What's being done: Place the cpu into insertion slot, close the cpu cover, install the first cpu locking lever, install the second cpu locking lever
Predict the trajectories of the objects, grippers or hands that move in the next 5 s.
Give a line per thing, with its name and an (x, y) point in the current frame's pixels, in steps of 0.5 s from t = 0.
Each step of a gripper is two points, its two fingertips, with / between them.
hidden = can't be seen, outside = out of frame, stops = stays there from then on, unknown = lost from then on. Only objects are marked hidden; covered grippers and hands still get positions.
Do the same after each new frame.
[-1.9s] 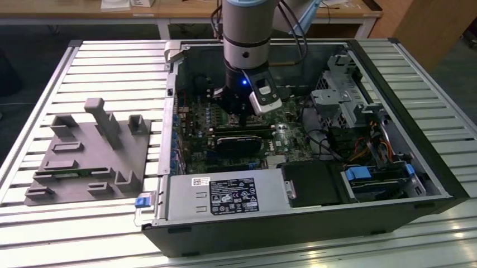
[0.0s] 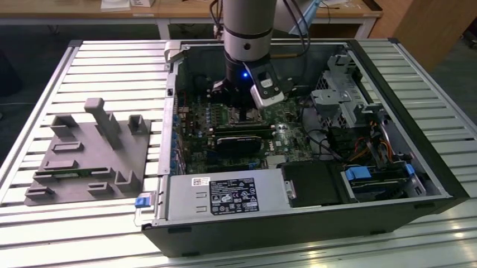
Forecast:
gripper: (244, 124)/(244, 124) (244, 121)/(244, 121) (243, 121)/(243, 121) (242, 122)/(242, 122) (241, 124)/(240, 124) (240, 125)/(240, 125) (239, 126)/(239, 126) (238, 126)/(238, 126) stops

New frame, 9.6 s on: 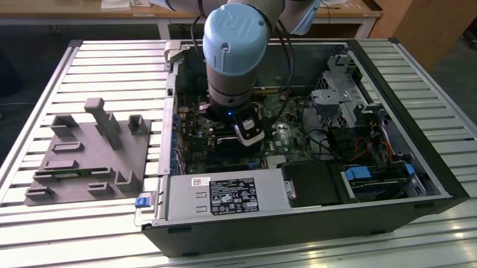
gripper: (229, 130)/(229, 130) (229, 129)/(229, 129) (229, 126)/(229, 126) (229, 124)/(229, 124) (231, 126)/(231, 126) (238, 126)/(238, 126) (243, 125)/(243, 125) (246, 123)/(246, 123) (247, 120)/(247, 120) stops

